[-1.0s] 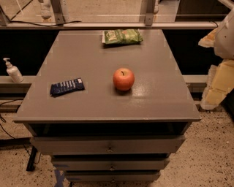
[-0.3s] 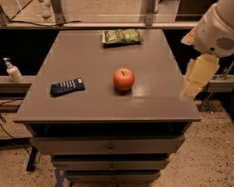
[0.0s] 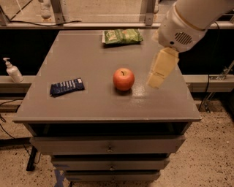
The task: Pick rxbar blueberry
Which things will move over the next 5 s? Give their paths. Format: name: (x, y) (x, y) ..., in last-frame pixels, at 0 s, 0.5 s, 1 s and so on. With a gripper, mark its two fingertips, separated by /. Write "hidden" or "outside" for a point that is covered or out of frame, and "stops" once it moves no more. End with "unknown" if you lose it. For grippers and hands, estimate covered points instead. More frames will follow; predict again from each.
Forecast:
dark blue rxbar blueberry bar: (67, 87) (67, 87) (67, 87) (67, 87) (67, 87) (67, 87) (67, 87) (67, 87) (67, 87) (74, 83) (75, 82)
robot gripper: (152, 89)/(153, 38) (114, 83)/(126, 35) (96, 79)/(110, 34) (81, 81)/(97, 39) (66, 83)/(84, 45) (55, 86)/(75, 51) (53, 93)/(72, 57) (53, 96)/(70, 64) (57, 93)/(69, 71) (62, 87)/(66, 78) (63, 85)/(66, 79)

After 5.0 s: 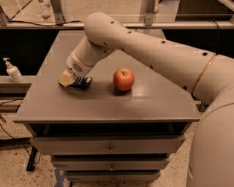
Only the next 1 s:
dark blue rxbar blueberry bar: (75, 82) (70, 74) (65, 61)
robot gripper: (63, 85)/(66, 79) (58, 78)/(61, 71) (51, 64)/(54, 57)

